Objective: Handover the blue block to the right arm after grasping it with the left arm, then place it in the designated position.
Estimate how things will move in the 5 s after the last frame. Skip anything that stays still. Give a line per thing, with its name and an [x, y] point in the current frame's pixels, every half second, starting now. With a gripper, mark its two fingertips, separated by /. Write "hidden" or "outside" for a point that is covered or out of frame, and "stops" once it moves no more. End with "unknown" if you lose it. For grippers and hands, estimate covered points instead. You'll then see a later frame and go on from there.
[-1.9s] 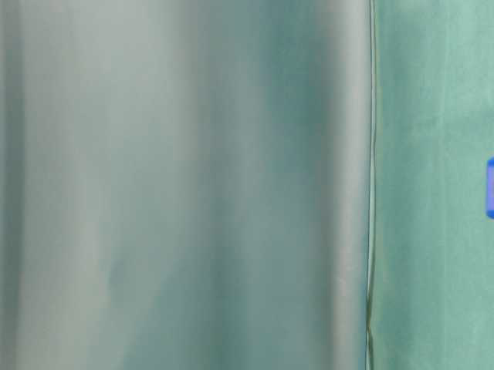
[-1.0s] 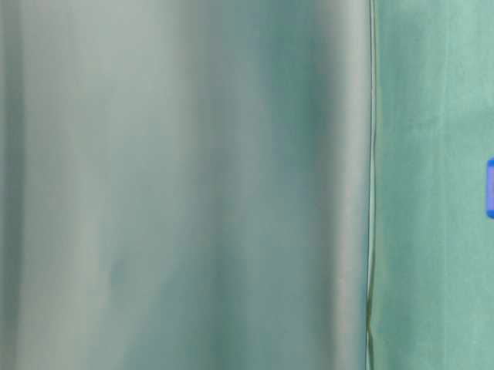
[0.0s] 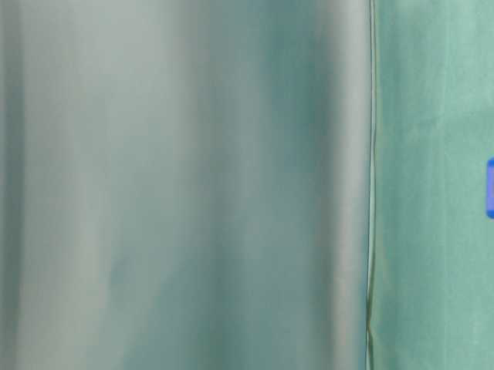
left gripper: outside outside [73, 239]/[100, 229] [114, 208]/[133, 204] [202, 198]/[196, 191] [209, 200]/[203, 192] [213, 200]/[208, 192] [213, 200]/[208, 192] [244, 206]/[238, 198] [356, 204]/[349, 195] [447, 192]/[444, 189]

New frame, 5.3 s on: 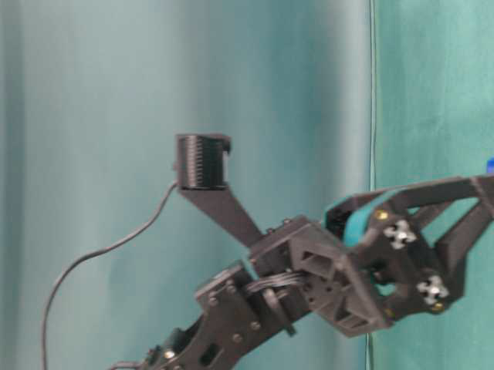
blue block: [491, 188] [490, 189] [489, 190] [372, 201] [254, 211] [137, 221] [129, 220] [130, 220] [127, 218] [120, 212] [83, 230]
left gripper: [492, 185]/[492, 185] [492, 188]/[492, 188] [492, 193]/[492, 193] [382, 199]/[380, 200] [268, 205]/[266, 208] [155, 212]/[152, 216] [146, 210]/[144, 216] [147, 210]/[145, 216] [144, 208]/[142, 213] [136, 201]/[135, 208] [89, 215]/[103, 224]

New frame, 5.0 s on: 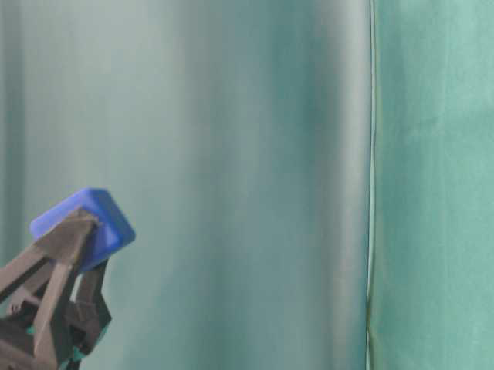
blue block: [83, 230] [80, 238] [77, 247] [77, 247] [76, 247] [76, 247] [76, 247] [76, 247] [75, 248] [68, 251] [66, 252]
left gripper: [90, 215]/[103, 224] [85, 224]/[101, 233] [80, 233]/[99, 241] [80, 233]/[99, 241] [79, 233]/[100, 241] [79, 233]/[100, 241] [79, 233]/[100, 241] [79, 233]/[100, 241] [77, 233]/[98, 242] [69, 236]/[92, 245] [68, 236]/[91, 246]
right gripper: outside outside outside outside outside outside outside outside [121, 14]/[38, 25] [110, 92]/[21, 117] [107, 187]/[16, 208]

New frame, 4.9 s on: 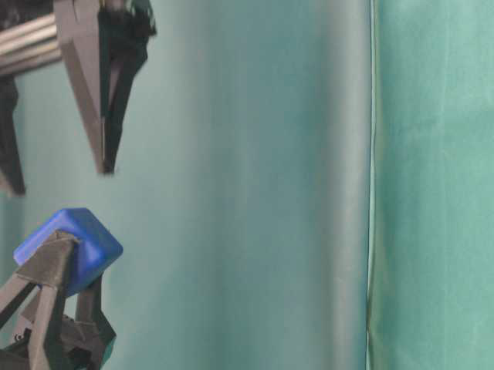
blue block: [68, 251] [59, 253] [58, 252] [58, 251] [59, 251] [59, 250] [64, 221] [70, 185] [76, 148] [78, 146] [80, 145]
left gripper: [69, 236]/[92, 245] [63, 238]/[88, 247] [66, 238]/[90, 248] [69, 238]/[92, 248] [71, 237]/[93, 248] [68, 244]/[101, 245] [66, 267]/[100, 262] [64, 288]/[99, 277] [62, 310]/[97, 291] stops
right gripper: [107, 171]/[17, 193] [110, 260]/[12, 277] [110, 265]/[17, 277] [110, 270]/[21, 277] [110, 271]/[22, 277] [109, 271]/[23, 276] [103, 243]/[37, 250] [95, 207]/[53, 216] [87, 171]/[69, 183] [82, 172]/[77, 180] [76, 174]/[85, 178]

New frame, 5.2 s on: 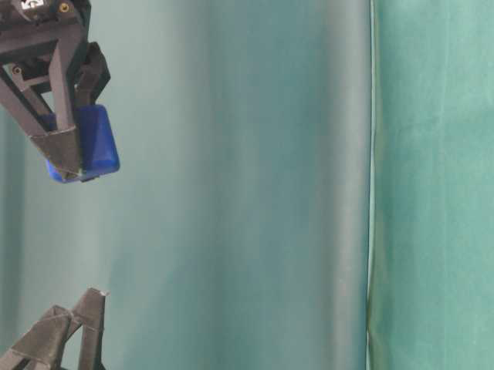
blue block: [80, 144] [82, 144] [83, 143] [107, 134] [156, 107] [178, 92] [257, 120] [420, 163] [477, 205] [483, 206] [487, 200]
right gripper: [74, 175]/[88, 177] [75, 175]/[90, 177] [77, 175]/[91, 177] [103, 166]/[115, 167] [160, 139]/[166, 139] [187, 124]/[189, 125] [270, 150]/[265, 148] [449, 194]/[430, 187] [492, 233]/[492, 221] [492, 242]/[492, 231] [492, 252]/[492, 238]

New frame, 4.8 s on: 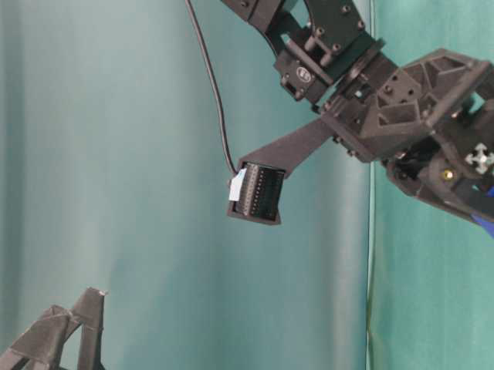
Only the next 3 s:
blue block: [486, 205] [489, 194] [491, 183] stops
right gripper: [492, 247]/[492, 235] [492, 258]/[492, 241] [492, 269]/[492, 246] [470, 252]/[441, 238] [287, 212]/[279, 204] [143, 144]/[159, 137] [95, 123]/[117, 121]

